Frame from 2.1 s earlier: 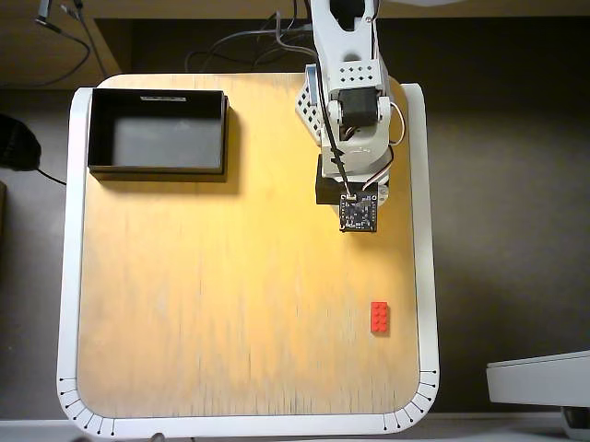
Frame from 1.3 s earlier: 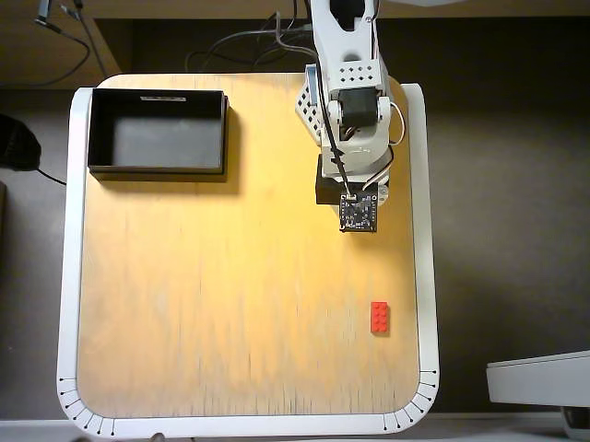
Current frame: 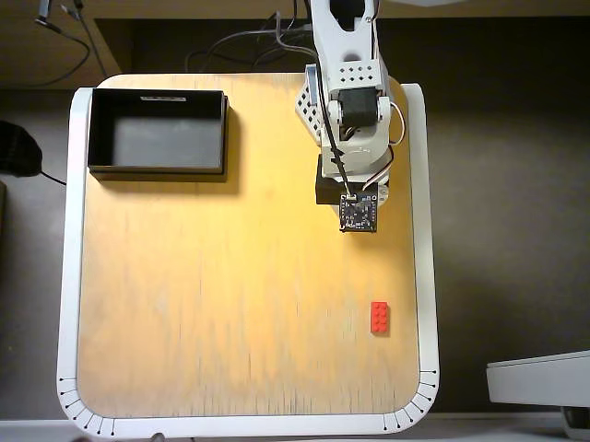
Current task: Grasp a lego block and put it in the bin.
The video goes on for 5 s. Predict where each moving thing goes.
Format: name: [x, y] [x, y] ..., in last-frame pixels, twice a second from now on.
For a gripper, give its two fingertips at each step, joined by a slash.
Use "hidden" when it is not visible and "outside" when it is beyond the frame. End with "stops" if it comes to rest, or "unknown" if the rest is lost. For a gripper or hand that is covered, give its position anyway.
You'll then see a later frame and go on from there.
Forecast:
gripper: [381, 328]/[381, 328] [381, 328]/[381, 328] [380, 337]/[380, 336] [371, 400]/[370, 399] outside outside outside outside outside outside outside

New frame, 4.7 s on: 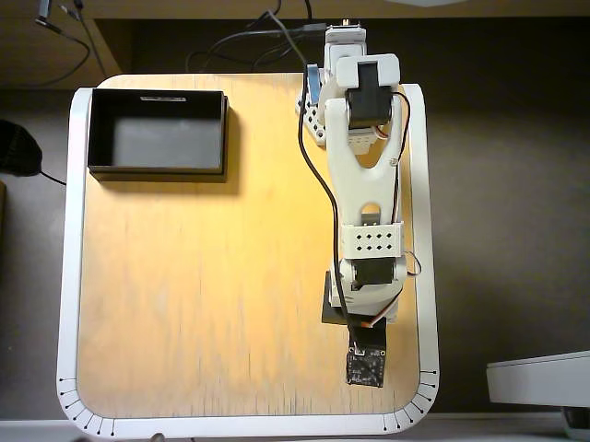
red lego brick: hidden hidden [213, 290] [136, 169] [151, 105] [159, 116] [146, 122] [152, 134] [153, 146] stops
gripper: outside outside [126, 410]/[127, 406] outside outside outside outside outside outside [25, 217]/[27, 217] [295, 265]/[294, 266]

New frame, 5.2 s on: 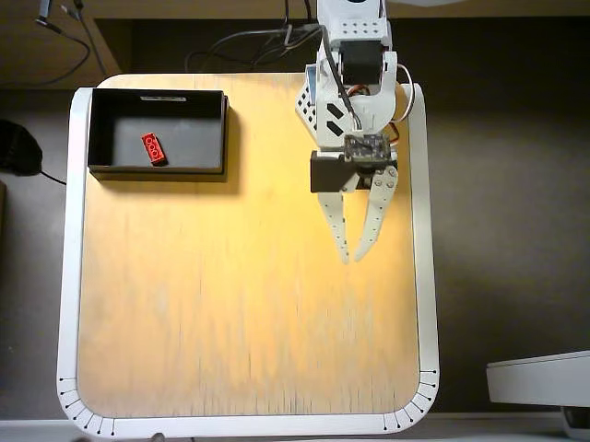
gripper: [380, 286]/[380, 286] [403, 321]/[402, 322] [383, 330]/[383, 330] [364, 329]/[364, 329] stops

